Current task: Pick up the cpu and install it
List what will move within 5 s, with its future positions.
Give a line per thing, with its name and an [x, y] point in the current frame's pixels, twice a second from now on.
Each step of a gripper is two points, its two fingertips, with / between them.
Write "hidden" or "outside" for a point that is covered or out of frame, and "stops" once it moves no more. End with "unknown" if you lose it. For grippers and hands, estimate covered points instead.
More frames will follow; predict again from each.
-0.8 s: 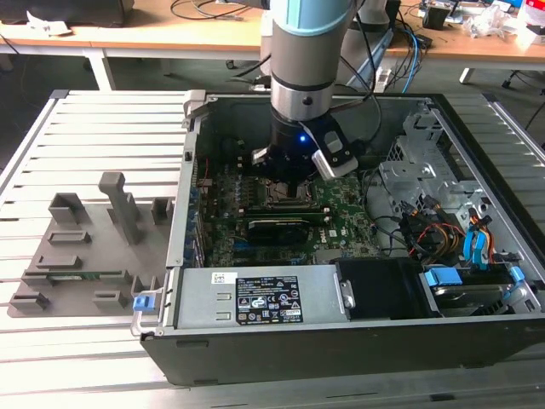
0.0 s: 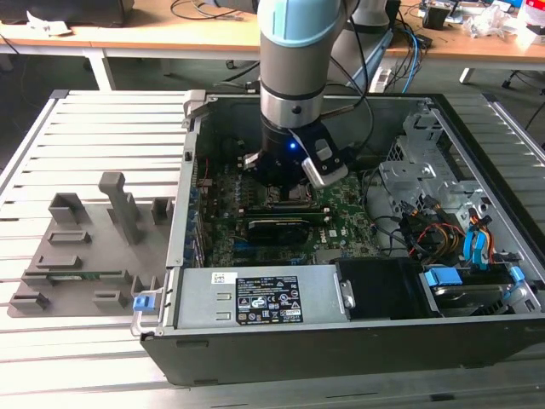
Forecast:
gripper: [283, 200]/[283, 200] [279, 204]/[279, 204] [274, 207]/[274, 207] [268, 209]/[267, 209] [264, 209]/[263, 209] [263, 206]/[263, 206] [264, 201]/[264, 201] [279, 199]/[278, 199] [293, 196]/[292, 196] [295, 191]/[295, 191] [297, 177]/[296, 177]

